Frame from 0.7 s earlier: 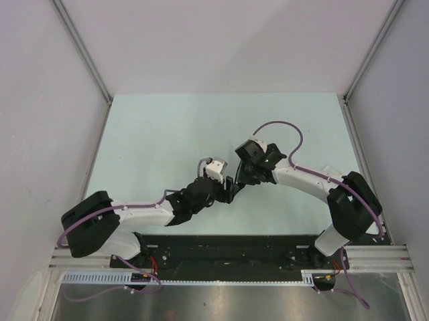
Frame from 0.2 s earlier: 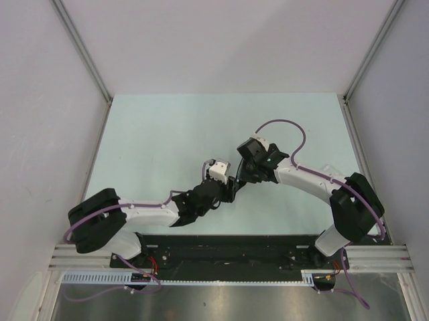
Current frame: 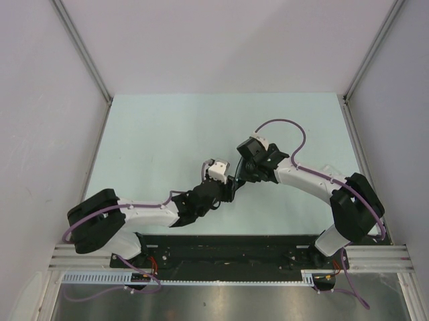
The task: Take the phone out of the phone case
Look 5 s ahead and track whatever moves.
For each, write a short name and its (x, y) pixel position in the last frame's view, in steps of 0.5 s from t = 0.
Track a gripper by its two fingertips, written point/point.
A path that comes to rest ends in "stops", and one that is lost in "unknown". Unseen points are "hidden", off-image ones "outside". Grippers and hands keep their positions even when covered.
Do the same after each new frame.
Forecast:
teal phone with black screen: (239, 176) (240, 172) (241, 169) (240, 167) (234, 166) (229, 163) hidden hidden hidden (223, 174) (223, 174)
black phone case: (240, 177) (242, 173) (243, 170) (244, 171) (249, 174) (266, 162) (297, 130) (301, 135) (298, 139) stops
robot's left gripper: (225, 178)/(236, 183) (230, 175)/(237, 177) (232, 170)/(239, 173) (234, 168)/(234, 168) (230, 172)/(230, 172) (218, 162)/(218, 162) (207, 157)/(207, 157) (207, 172)/(207, 172) (210, 193)/(223, 198) (208, 194)/(226, 202) (210, 194)/(229, 203)
robot's right gripper: (240, 178)/(242, 178) (241, 173)/(242, 173) (241, 171)/(243, 171) (240, 168)/(241, 168) (245, 176)/(247, 177) (271, 162)/(272, 163) (299, 133)/(300, 134) (298, 129)/(309, 141) (311, 126)/(326, 140) (307, 144)/(326, 158) (298, 180)/(318, 192)

